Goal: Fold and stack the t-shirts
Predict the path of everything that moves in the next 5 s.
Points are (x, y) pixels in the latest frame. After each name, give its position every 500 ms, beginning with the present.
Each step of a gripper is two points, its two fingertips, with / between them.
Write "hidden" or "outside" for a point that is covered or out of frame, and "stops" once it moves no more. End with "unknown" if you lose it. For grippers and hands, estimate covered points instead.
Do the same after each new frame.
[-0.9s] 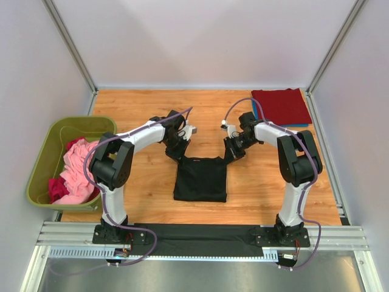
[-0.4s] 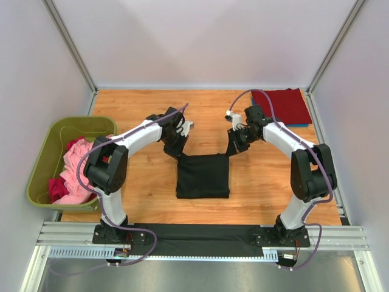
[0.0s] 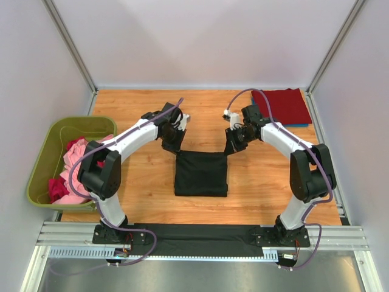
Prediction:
folded black t-shirt: (201, 174) (200, 162) (199, 155) (201, 149) (201, 150) (201, 151) (200, 151) (200, 151) (202, 147) stops
robot's left gripper: (179, 155)/(179, 155) (177, 142)/(177, 142) (179, 131)/(180, 131) (179, 124)/(185, 124) (186, 155)/(192, 155) (187, 143)/(194, 143) (187, 135)/(192, 134) (187, 130)/(193, 129) (182, 121)/(189, 120) (168, 130)/(175, 128) (165, 144)/(172, 142)
robot's right gripper: (225, 154)/(225, 154) (223, 141)/(223, 141) (225, 137)/(225, 137) (226, 134)/(235, 134) (224, 146)/(232, 149) (231, 147)/(232, 148) (222, 146)/(232, 152) (222, 149)/(226, 151) (221, 138)/(227, 139) (220, 139)/(229, 141) (215, 145)/(224, 146)

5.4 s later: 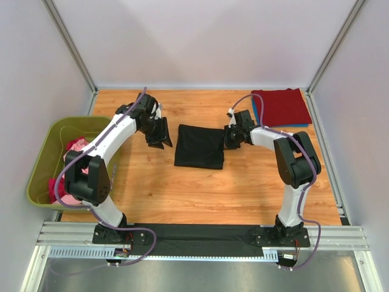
folded black t-shirt: (200, 147) (224, 131) (246, 119) (276, 110) (285, 108) stops
robot's left gripper: (165, 148)/(172, 146) (166, 157)/(173, 155) (172, 158)/(179, 156) (178, 171)/(185, 169) (181, 166)/(189, 165) (182, 164)/(190, 163) (181, 167)/(189, 166) (183, 165)/(190, 164) (182, 136)/(191, 136) (171, 141)/(189, 142) (163, 143)/(178, 146)
robot's right gripper: (220, 148)/(220, 148) (237, 119)/(237, 119) (260, 107)/(260, 107) (298, 94)/(298, 94) (298, 105)/(315, 107) (295, 83)/(295, 83) (266, 91)/(266, 91) (256, 77)/(256, 77) (261, 68)/(269, 74) (280, 112)/(301, 124) (270, 139)/(288, 151)

